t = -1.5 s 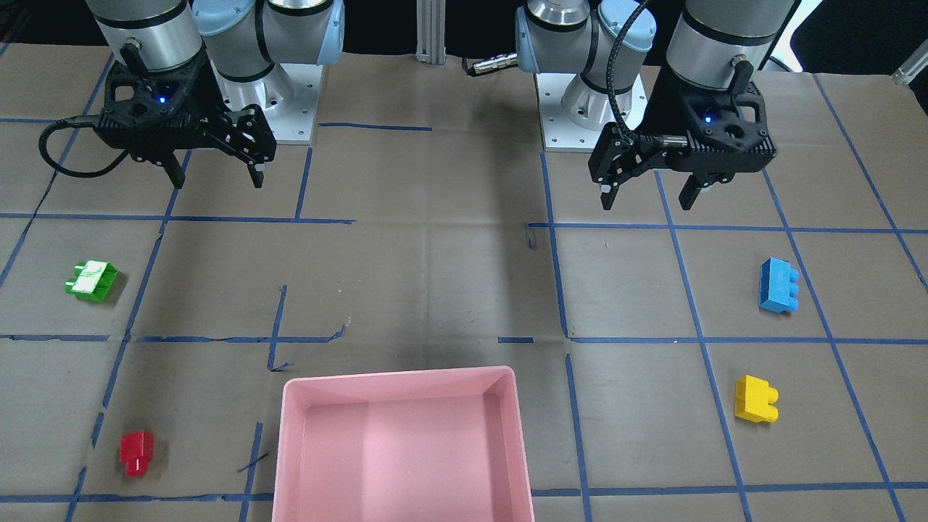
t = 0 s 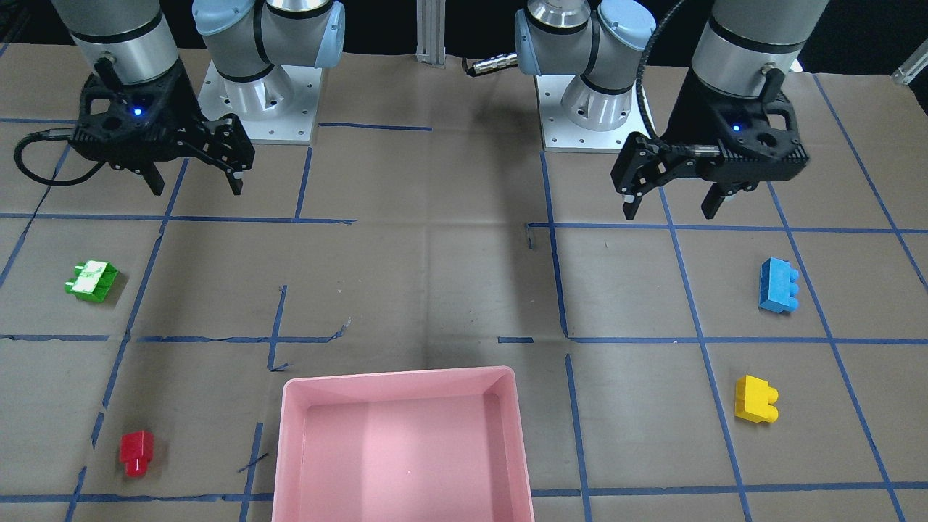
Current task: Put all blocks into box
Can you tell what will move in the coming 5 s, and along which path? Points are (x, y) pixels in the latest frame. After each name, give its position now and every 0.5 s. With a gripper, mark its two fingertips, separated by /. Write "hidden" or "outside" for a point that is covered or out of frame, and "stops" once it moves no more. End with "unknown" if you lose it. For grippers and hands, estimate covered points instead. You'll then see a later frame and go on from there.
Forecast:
green block: (91, 280) (91, 280) (91, 280) (91, 280) (91, 280) (91, 280) (91, 281) (90, 283) (79, 278) (69, 273) (58, 268)
blue block: (779, 286) (779, 286) (779, 286) (779, 286) (779, 286) (779, 286) (779, 286) (779, 286) (803, 283) (828, 281) (853, 278)
robot's left gripper: (704, 218)/(632, 219) (813, 249)/(744, 246) (909, 258)/(843, 242) (912, 257)/(853, 231) (864, 284)/(809, 262) (824, 306)/(775, 287) (803, 307)/(757, 288) (797, 307)/(753, 288) (789, 304)/(759, 292) (816, 298)/(784, 288) (863, 296)/(824, 288)
robot's right gripper: (236, 193)/(164, 193) (157, 206)/(86, 204) (98, 242)/(28, 243) (94, 272)/(32, 270) (102, 275)/(49, 267) (110, 280)/(59, 271) (116, 282)/(67, 273) (114, 281)/(66, 272) (109, 280)/(77, 274) (88, 267)/(54, 261) (91, 265)/(47, 264)

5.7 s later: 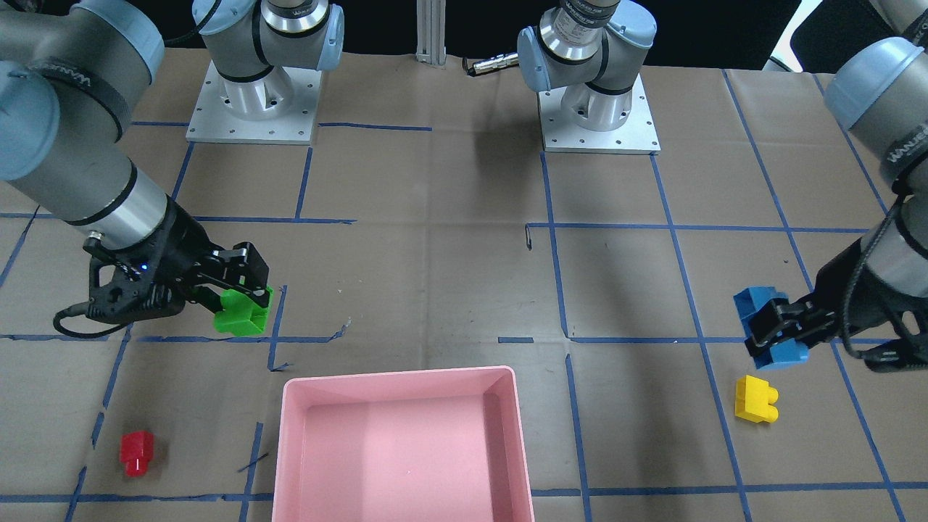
green block: (242, 312) (291, 364) (340, 416) (389, 468) stops
blue block: (770, 328) (719, 373) (668, 418) (616, 463) (538, 467) (460, 471) stops
red block: (136, 452) (136, 452) (136, 452) (136, 452) (136, 452) (136, 452) (136, 452) (135, 453) (133, 454) (130, 455) (118, 414)
robot's left gripper: (790, 347)/(750, 350) (693, 417)/(652, 427) (658, 466)/(616, 477) (639, 480)/(595, 489) (552, 473)/(507, 482) (489, 483)/(447, 492) (490, 477)/(433, 489) (618, 448)/(544, 467) (778, 423)/(705, 435) (884, 390)/(813, 380) (869, 382)/(807, 363)
robot's right gripper: (262, 303)/(221, 309) (338, 372)/(298, 383) (378, 413)/(334, 430) (365, 421)/(301, 445) (210, 413)/(137, 433) (153, 407)/(79, 419) (159, 435)/(92, 445) (162, 443)/(98, 451) (167, 441)/(107, 449) (148, 446)/(125, 449) (140, 418)/(116, 422)

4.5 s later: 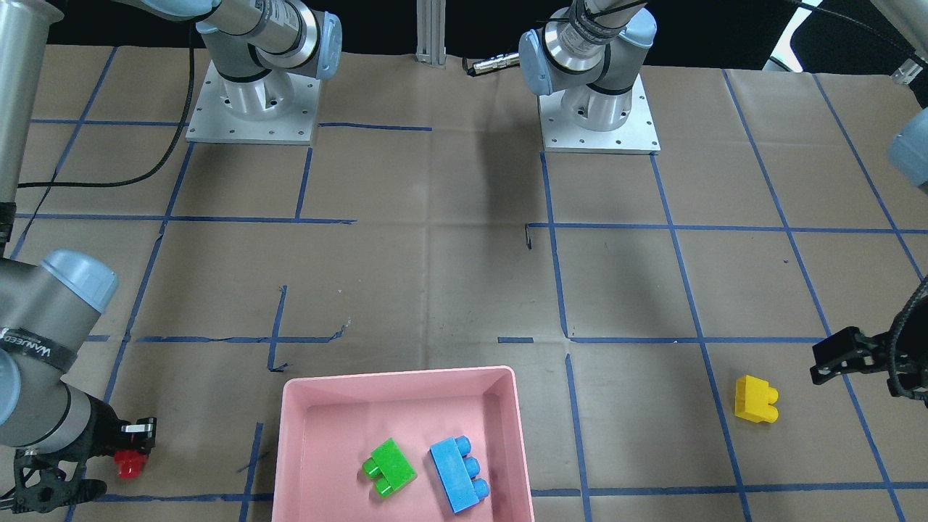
red block: (130, 455) (118, 414) (171, 413) (256, 432) (341, 450) (386, 457) (411, 457) (428, 457) stops
yellow block: (755, 399) (755, 399) (755, 399) (755, 399) (755, 399) (782, 402) (822, 408) (829, 417) (769, 433) (677, 452) (568, 474)
robot's left gripper: (884, 390)/(813, 380) (869, 382)/(807, 363) (815, 403)/(760, 383) (793, 409)/(742, 388) (779, 408)/(731, 388) (770, 407)/(737, 392) (809, 417)/(772, 404) (873, 412)/(831, 405) (809, 421)/(766, 424) (623, 456)/(577, 468) (499, 485)/(455, 498)
robot's right gripper: (148, 446)/(125, 449) (140, 418)/(116, 422) (137, 354)/(110, 359) (269, 356)/(245, 359) (371, 425)/(348, 427) (403, 455)/(372, 458) (414, 455)/(351, 463) (364, 426)/(296, 438) (301, 352)/(223, 370) (283, 198)/(207, 212) (278, 159)/(205, 167)

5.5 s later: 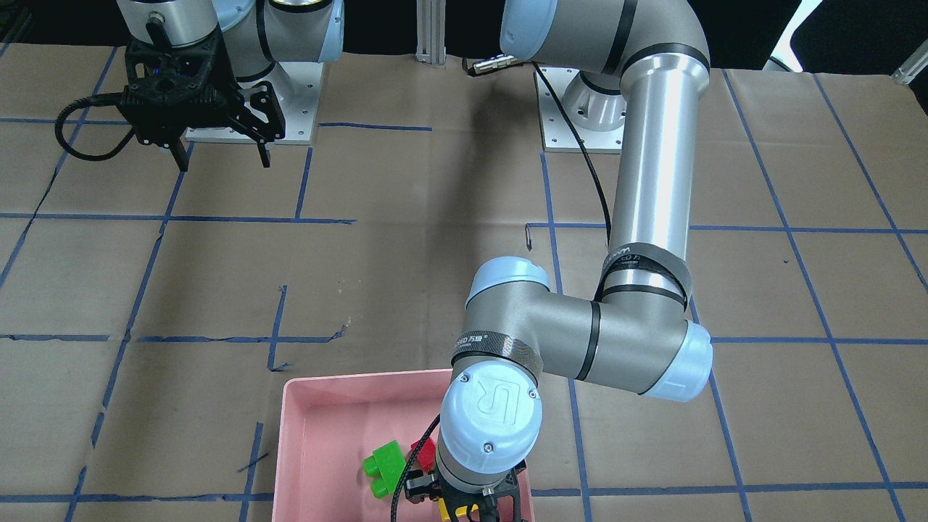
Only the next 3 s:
robot's left gripper: (480, 483)/(438, 494) (509, 466)/(442, 484) (656, 407)/(579, 421) (724, 288)/(647, 291) (688, 226)/(619, 227) (683, 233)/(614, 231) (691, 238)/(620, 235)

